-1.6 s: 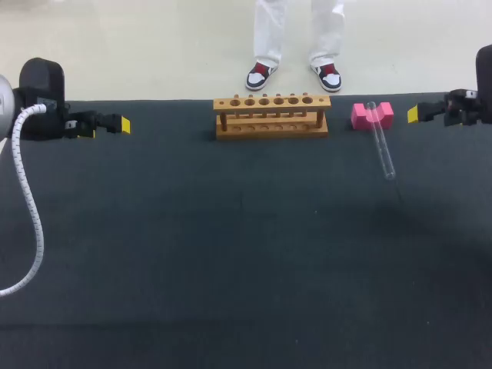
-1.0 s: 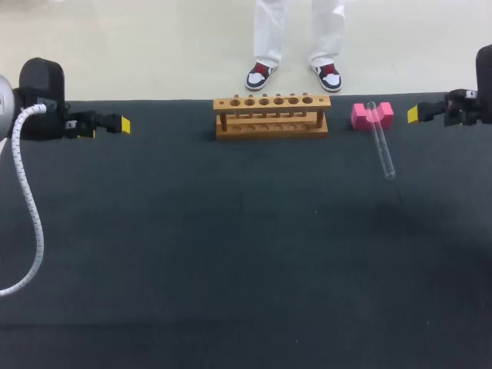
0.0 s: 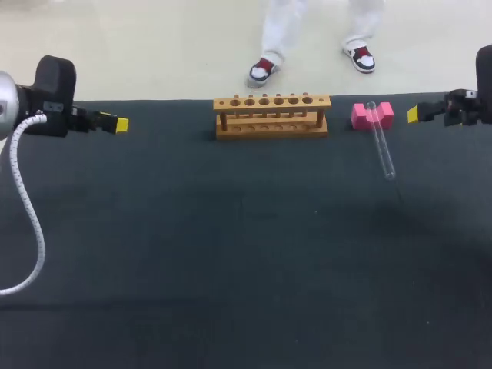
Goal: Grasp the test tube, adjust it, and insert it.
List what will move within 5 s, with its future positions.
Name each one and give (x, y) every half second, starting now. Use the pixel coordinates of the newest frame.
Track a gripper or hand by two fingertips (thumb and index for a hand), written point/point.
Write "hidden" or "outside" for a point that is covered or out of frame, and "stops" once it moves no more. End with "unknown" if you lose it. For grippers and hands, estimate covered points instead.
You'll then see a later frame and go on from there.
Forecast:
robot's left gripper: (115, 123)/(125, 127) (116, 105)/(136, 125) (147, 100)/(161, 122) (170, 99)/(183, 123) stops
robot's right gripper: (411, 120)/(446, 123) (411, 120)/(446, 123) (411, 120)/(446, 123) (411, 120)/(446, 123) (411, 120)/(446, 123) (411, 120)/(446, 123) (411, 120)/(446, 123) (397, 117)/(436, 117) (387, 106)/(431, 105) (384, 110)/(428, 111) (378, 124)/(420, 122)

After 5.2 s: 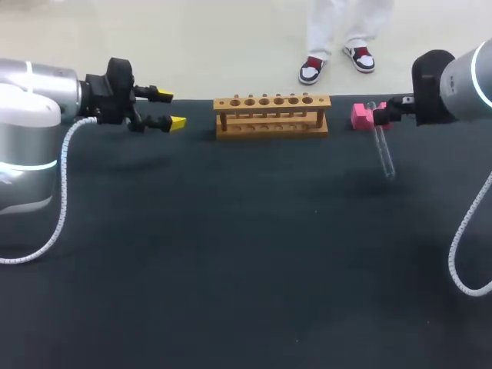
robot's right gripper: (377, 124)/(418, 123) (378, 124)/(418, 123) (378, 124)/(419, 122) (376, 126)/(417, 124) (371, 134)/(411, 130) (365, 138)/(405, 135) (363, 142)/(404, 139) (363, 143)/(403, 141) (360, 142)/(399, 141) (360, 142)/(399, 141) (363, 145)/(396, 144)

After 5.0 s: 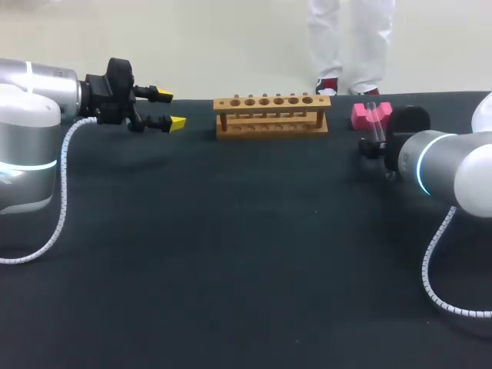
clear glass test tube: (381, 141) (382, 141) (385, 134) (387, 126) (387, 120) (386, 116) (365, 115) (341, 115) (316, 114) (307, 111) (304, 112)
robot's right gripper: (364, 145)/(395, 145) (376, 145)/(385, 145) (379, 142)/(388, 143) (383, 128)/(392, 129) (383, 120)/(392, 121) (380, 118)/(390, 119) (355, 119)/(365, 119) (332, 117)/(342, 118) (308, 117)/(317, 118) (298, 116)/(307, 117) (296, 118)/(305, 119)

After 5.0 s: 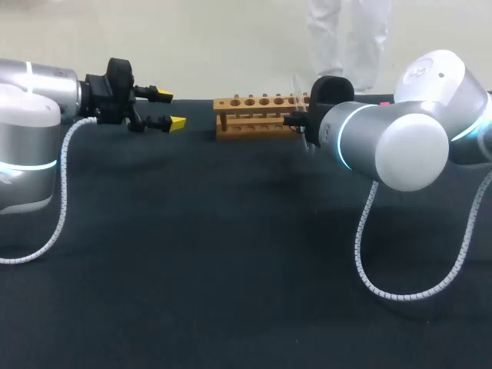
clear glass test tube: (304, 112) (302, 113) (302, 114) (300, 116) (302, 116) (304, 115) (312, 113) (321, 110) (327, 108) (330, 106) (333, 104)
robot's right gripper: (296, 118)/(305, 119) (295, 119)/(304, 120) (295, 123)/(303, 124) (293, 126)/(302, 127) (294, 129)/(303, 129) (296, 127)/(305, 127) (301, 123)/(310, 124) (312, 120)/(322, 121) (322, 115)/(332, 116) stops

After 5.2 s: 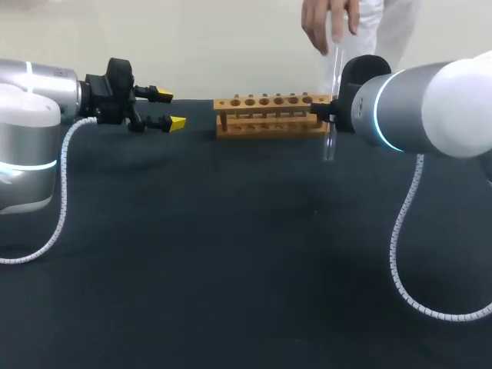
clear glass test tube: (334, 104) (331, 105) (333, 105) (329, 105) (314, 108) (302, 113) (298, 115) (298, 117) (297, 119) (303, 114) (321, 111)
human hand: (354, 32)/(337, 41) (344, 53)/(334, 62) (347, 52)/(334, 51) outside outside outside outside outside outside outside outside
robot's right gripper: (325, 115)/(336, 117) (325, 116)/(335, 117) (325, 115)/(335, 117) (322, 114)/(332, 115) (306, 117)/(316, 118) (294, 122)/(304, 123) (291, 124)/(300, 124) (292, 127)/(300, 128) (290, 130)/(299, 131) (295, 123)/(305, 124) (312, 122)/(322, 124)

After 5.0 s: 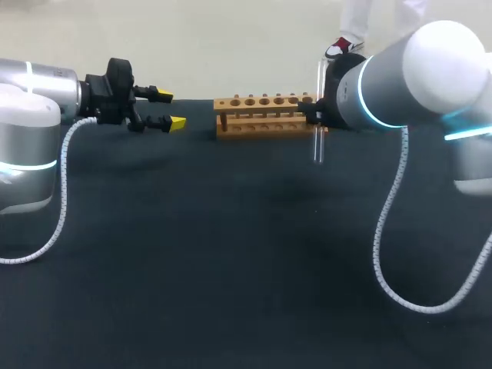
clear glass test tube: (321, 111) (331, 109) (332, 108) (332, 108) (332, 88) (327, 68) (321, 54) (312, 50) (305, 52) (303, 55) (302, 58)
robot's right gripper: (312, 122)/(322, 124) (321, 122)/(331, 123) (322, 120)/(333, 122) (322, 120)/(333, 122) (325, 101)/(335, 103) (321, 79)/(331, 80) (315, 56)/(326, 58) (305, 47)/(315, 49) (297, 48)/(307, 50) (296, 53)/(306, 54) (296, 57)/(305, 58)

